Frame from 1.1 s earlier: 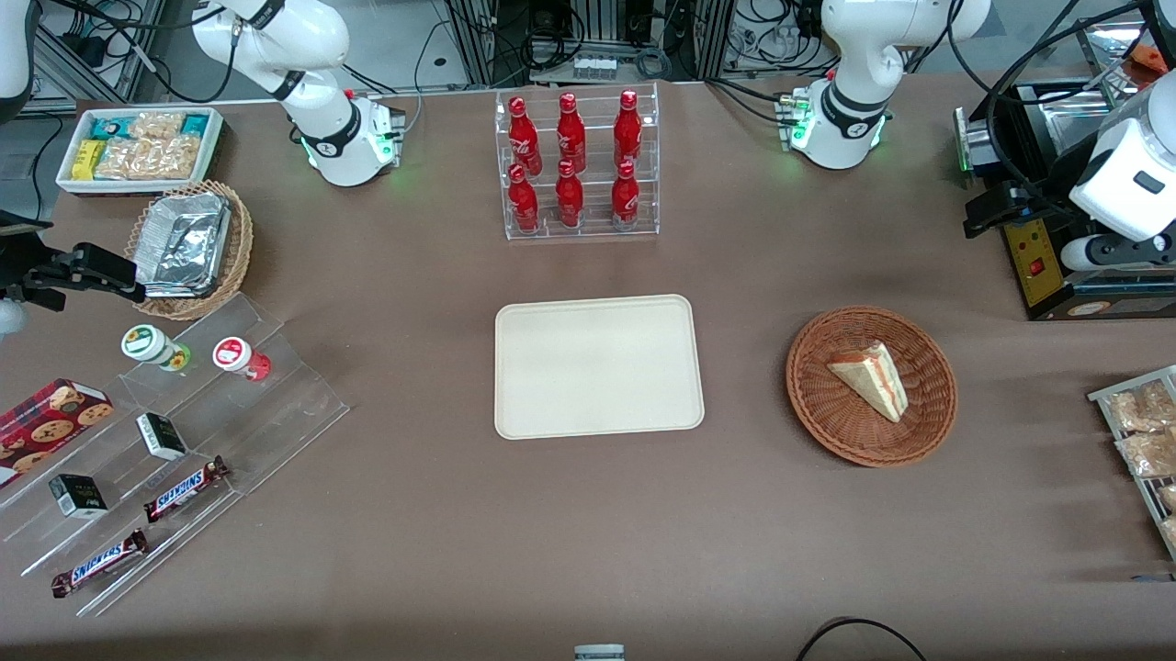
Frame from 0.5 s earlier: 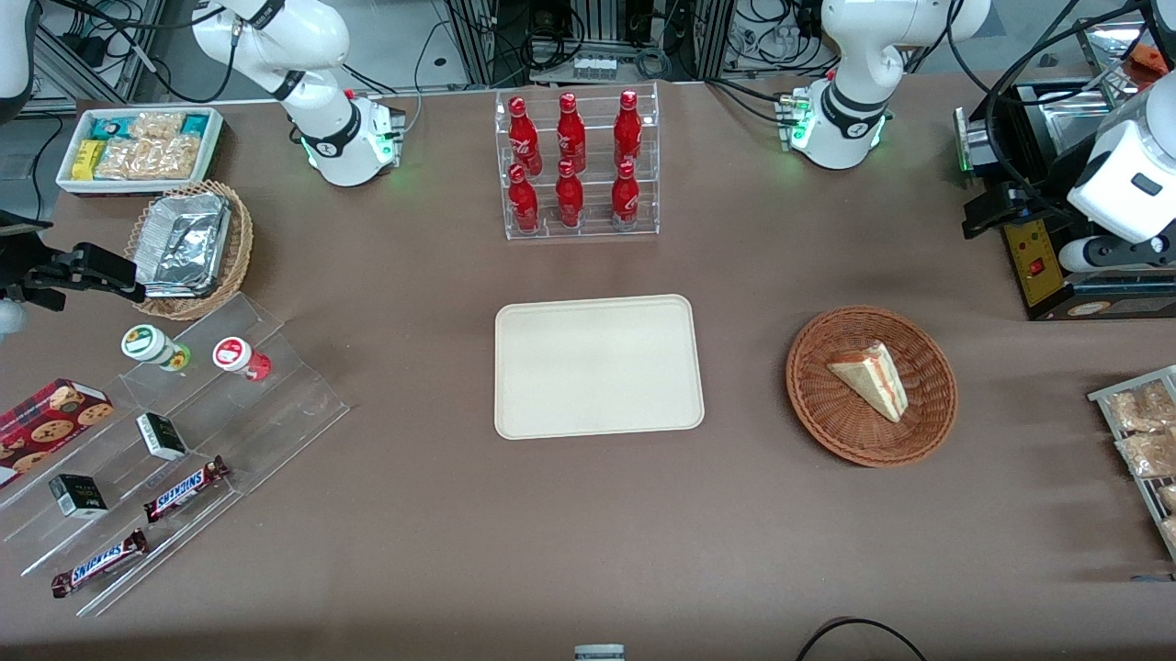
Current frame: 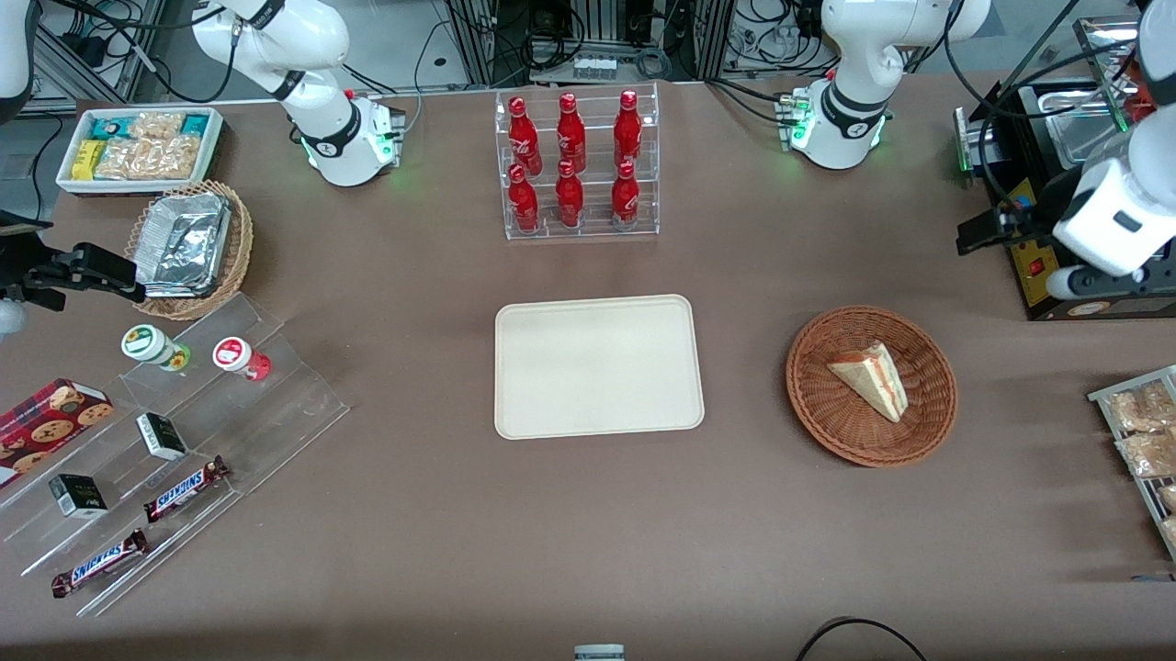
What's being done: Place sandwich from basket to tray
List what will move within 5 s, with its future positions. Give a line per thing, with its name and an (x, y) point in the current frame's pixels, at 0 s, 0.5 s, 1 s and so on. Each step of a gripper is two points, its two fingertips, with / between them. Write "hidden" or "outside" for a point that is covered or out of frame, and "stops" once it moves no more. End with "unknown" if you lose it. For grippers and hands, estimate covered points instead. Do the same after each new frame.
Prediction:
triangular sandwich: (871, 378) (871, 378) (871, 378) (871, 378) (871, 378) (871, 378) (871, 378) (871, 378) (868, 369) (834, 357) (748, 358)
gripper: (962, 249)/(1034, 241) (947, 299)/(1012, 288) (923, 333)/(976, 311) (893, 352)/(933, 319) (872, 361)/(909, 328) (865, 371)/(902, 339) (860, 380)/(896, 348) (861, 377)/(882, 356) (874, 356)/(884, 346) (835, 339)/(843, 333) (727, 325)/(736, 322)

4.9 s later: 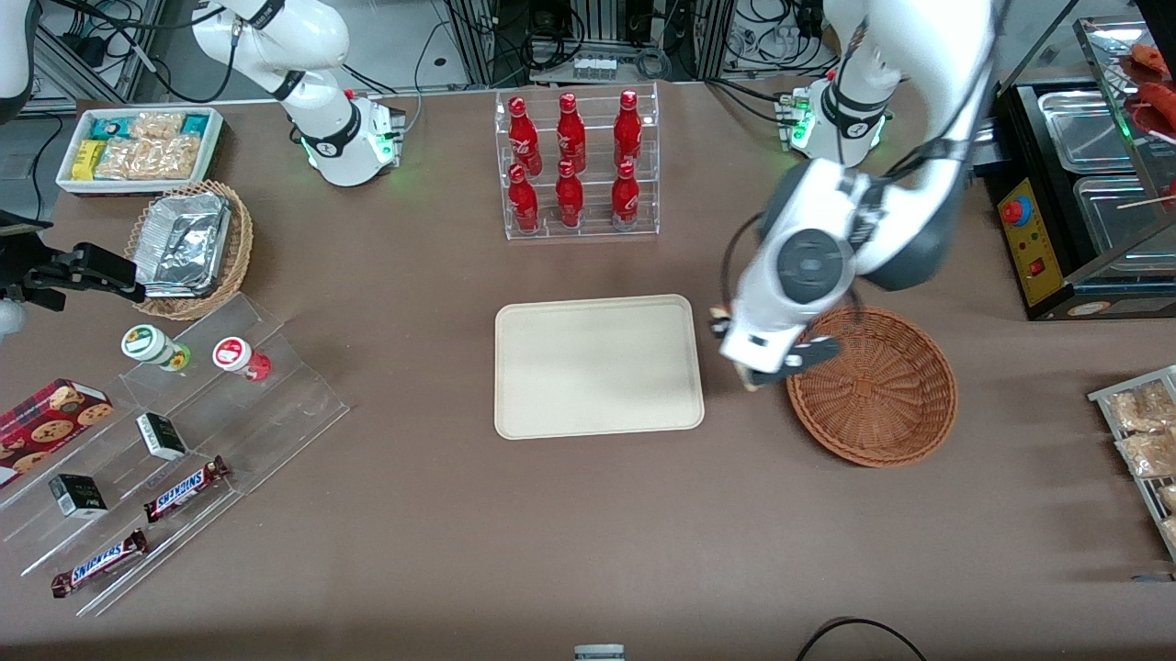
triangular sandwich: (748, 358) hidden (617, 369) stops
gripper: (741, 326)/(749, 322) (644, 330)/(653, 328) (616, 340)/(624, 339) (600, 340)/(608, 338) (603, 343)/(610, 342) (607, 346)/(614, 345) (593, 349)/(627, 345) (582, 335)/(634, 330) (638, 309)/(698, 303) (725, 331)/(788, 323) (832, 287)/(898, 281)

